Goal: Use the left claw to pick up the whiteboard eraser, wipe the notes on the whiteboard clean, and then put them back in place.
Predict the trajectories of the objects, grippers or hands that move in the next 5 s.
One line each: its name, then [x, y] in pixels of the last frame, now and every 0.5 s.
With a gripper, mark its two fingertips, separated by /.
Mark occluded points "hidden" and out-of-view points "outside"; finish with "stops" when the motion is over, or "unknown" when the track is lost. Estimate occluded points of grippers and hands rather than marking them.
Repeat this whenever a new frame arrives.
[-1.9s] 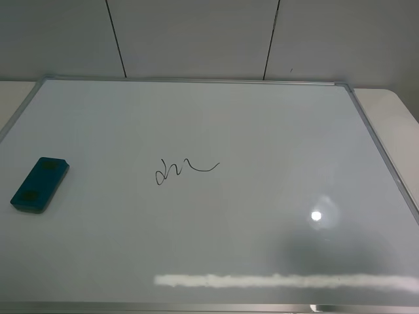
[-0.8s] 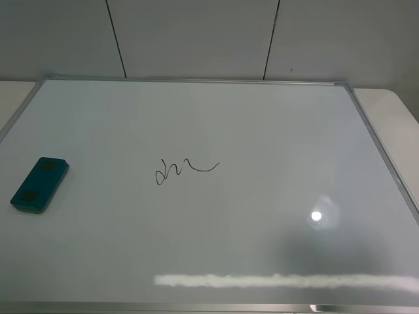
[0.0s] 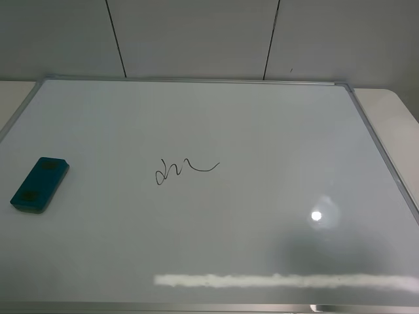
teal whiteboard eraser: [40, 185] [40, 185] [40, 185] [40, 185] [40, 185] [40, 184] [46, 177] [107, 150] [153, 150] stops
black robot gripper: outside [35, 169]/[0, 161] [57, 168]/[2, 157] [65, 174]/[9, 163] [67, 188]/[16, 176] [65, 187]/[21, 178] [64, 177]/[32, 172] [126, 152]/[100, 138] [169, 156]/[148, 139] [164, 152]/[148, 135] [161, 153]/[147, 137]

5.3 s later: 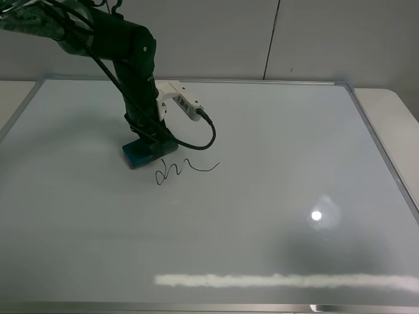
teal whiteboard eraser: [151, 150] [179, 171] [229, 212] [214, 195] [185, 171] [157, 146] [152, 157] [152, 176] [151, 182] [146, 170] [171, 201]
black robot gripper: [159, 155]/[145, 140] [189, 176]/[172, 160] [241, 221]/[222, 201] [227, 203]/[207, 186] [199, 176]/[179, 162] [171, 149]/[151, 138] [167, 160]/[145, 147] [169, 179]/[145, 166] [167, 186]/[143, 172] [160, 173]/[138, 161] [183, 209]/[160, 192]

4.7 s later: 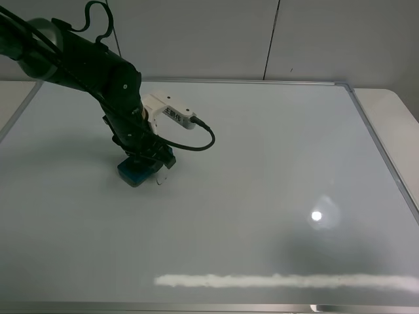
teal whiteboard eraser: [145, 166] [171, 204] [130, 176] [64, 139] [64, 144] [67, 149] stops
black robot gripper: [157, 169]/[136, 157] [184, 213]/[160, 196] [149, 179]/[122, 166] [80, 139]/[52, 132] [80, 144]/[52, 139] [86, 143]/[44, 141] [41, 70]/[15, 66] outside outside outside outside

